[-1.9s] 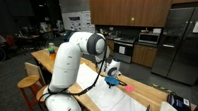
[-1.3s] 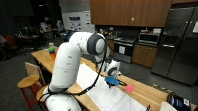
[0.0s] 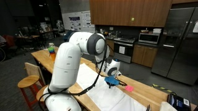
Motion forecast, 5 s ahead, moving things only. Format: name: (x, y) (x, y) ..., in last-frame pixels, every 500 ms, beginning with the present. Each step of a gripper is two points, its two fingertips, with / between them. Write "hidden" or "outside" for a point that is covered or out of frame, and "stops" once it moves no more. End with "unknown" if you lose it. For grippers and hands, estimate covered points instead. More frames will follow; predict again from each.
gripper: (110, 88)/(110, 88) (110, 88)/(110, 88) (110, 88)/(110, 88) (110, 88)/(110, 88) (110, 88)/(110, 88) (109, 83)/(109, 83) (108, 82)/(108, 82) (116, 82)/(115, 82) (119, 82)/(119, 82) stops

